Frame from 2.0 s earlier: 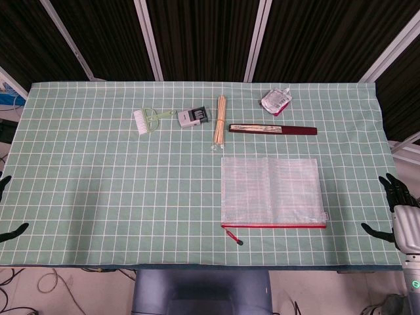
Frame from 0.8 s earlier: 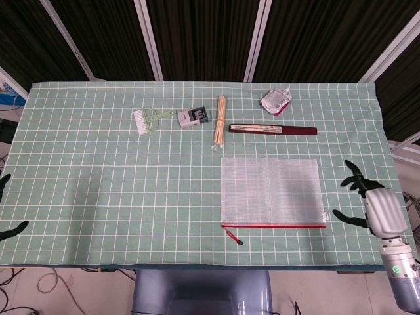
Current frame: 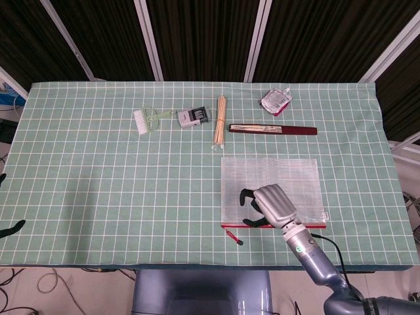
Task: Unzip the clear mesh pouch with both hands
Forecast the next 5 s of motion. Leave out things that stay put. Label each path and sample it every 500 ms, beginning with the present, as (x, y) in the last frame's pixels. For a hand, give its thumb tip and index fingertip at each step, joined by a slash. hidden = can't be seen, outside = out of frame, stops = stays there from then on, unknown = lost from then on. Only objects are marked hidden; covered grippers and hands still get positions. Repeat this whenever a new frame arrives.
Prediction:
clear mesh pouch with red zipper: (272, 193) (272, 193) (272, 193) (272, 193) (272, 193) (272, 193) (272, 193) (272, 193) (272, 193) (272, 189) (265, 186)
left robot hand: (25, 221)/(5, 175) (25, 220)/(7, 174) (26, 220)/(7, 174) (26, 220)/(7, 174) (26, 220)/(7, 174) (26, 220)/(7, 174) (26, 220)/(7, 174) (25, 220)/(7, 173) (26, 217)/(8, 171) (60, 198)/(53, 150) (112, 177)/(123, 135)
right robot hand: (244, 220)/(241, 204) (228, 233)/(227, 221) (231, 237)/(230, 228) (232, 241)/(231, 233) (234, 242)/(234, 234) (236, 240)/(236, 234) (237, 238)/(237, 234) (237, 237)/(238, 234) (236, 228)/(234, 225) (230, 210)/(228, 206) (220, 194)/(219, 190)

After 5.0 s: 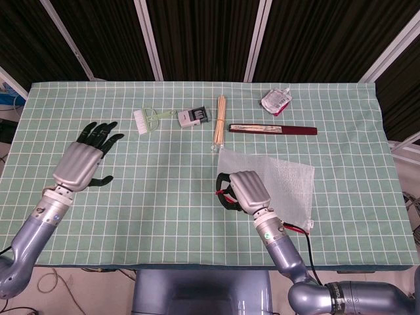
clear mesh pouch with red zipper: (265, 186) (262, 186) (260, 187) (260, 188) (260, 188) (261, 189) (261, 189) (260, 189) (258, 188) (253, 185) (244, 173)
left robot hand: (112, 177)/(123, 135) (157, 176)/(173, 148) (190, 184)/(204, 164) (206, 187)/(216, 175) (212, 188)/(218, 179) (217, 187)/(220, 182) (219, 185)/(221, 181) (220, 180)/(222, 177) (222, 173)/(224, 171) (223, 169)/(226, 166) (218, 158)/(221, 156)
right robot hand: (220, 194)/(219, 190) (217, 189)/(216, 185) (219, 188)/(217, 184) (221, 188)/(219, 183) (222, 187)/(221, 182) (224, 187)/(222, 182) (225, 186)/(224, 182) (231, 186)/(230, 182) (240, 188)/(239, 184) (247, 186)/(245, 183) (258, 184)/(258, 180)

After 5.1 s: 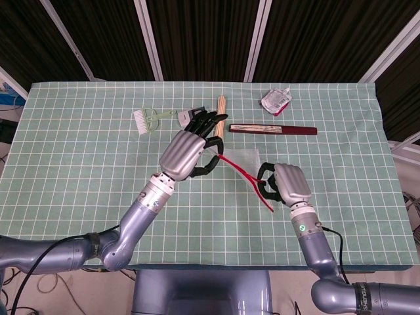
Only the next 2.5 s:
clear mesh pouch with red zipper: (243, 171) (230, 160) (216, 152) (213, 159) (221, 199) (221, 199)
left robot hand: (217, 157)/(220, 154) (190, 144)/(193, 142) (162, 134)/(165, 131) (153, 135)/(155, 127) (145, 157)/(148, 117) (87, 189)/(82, 143)
right robot hand: (260, 183)/(259, 179) (279, 176)/(278, 172) (293, 172)/(293, 168) (297, 172)/(299, 163) (294, 185)/(307, 138) (317, 203)/(326, 155)

